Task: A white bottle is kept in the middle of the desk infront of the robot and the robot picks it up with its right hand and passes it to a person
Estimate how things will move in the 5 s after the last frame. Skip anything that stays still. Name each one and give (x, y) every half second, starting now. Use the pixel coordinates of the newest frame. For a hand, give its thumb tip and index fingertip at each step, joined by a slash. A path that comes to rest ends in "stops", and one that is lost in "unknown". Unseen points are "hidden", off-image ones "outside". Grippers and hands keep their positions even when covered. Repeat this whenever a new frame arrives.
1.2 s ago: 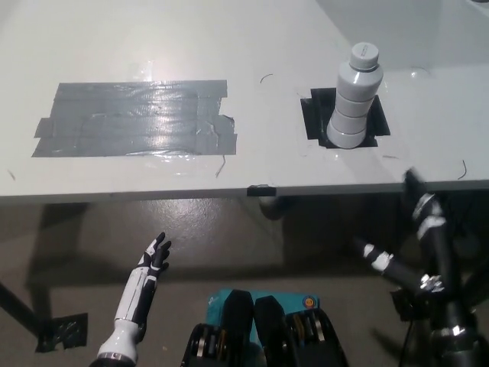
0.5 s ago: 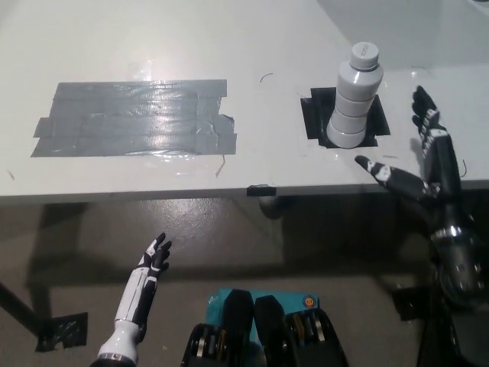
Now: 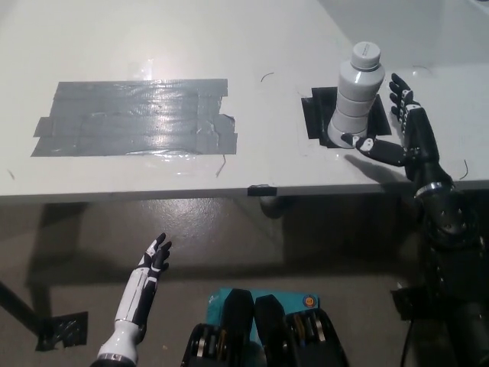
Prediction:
white plastic bottle: (355, 97) (355, 97) (355, 96) (361, 83) (342, 68) (276, 45) (250, 74) (253, 86) (251, 77) hidden hidden
left robot hand: (164, 234)/(170, 242) (164, 234)/(170, 242) (165, 229)/(171, 237) (166, 222)/(173, 229) (167, 217)/(174, 226) (169, 217)/(175, 226) stops
right robot hand: (342, 137)/(393, 74) (333, 129)/(379, 70) (331, 120)/(367, 81) (336, 96)/(364, 80) (318, 74)/(346, 63) (253, 52)/(283, 33) (231, 89)/(255, 67) (234, 100)/(258, 79) (230, 101)/(261, 65) (246, 85)/(286, 28) (277, 88)/(323, 19)
human hand: outside outside outside outside outside outside (244, 19)/(216, 35) (255, 43)/(224, 59) (253, 34)/(226, 42) outside outside

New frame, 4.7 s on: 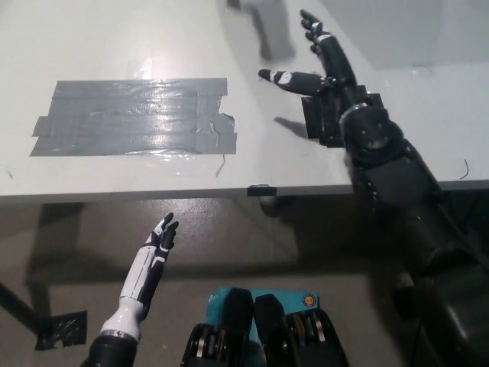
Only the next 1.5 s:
right robot hand: (259, 73)/(301, 11) (289, 99)/(337, 25) (329, 197)/(386, 111) (332, 261)/(380, 182)

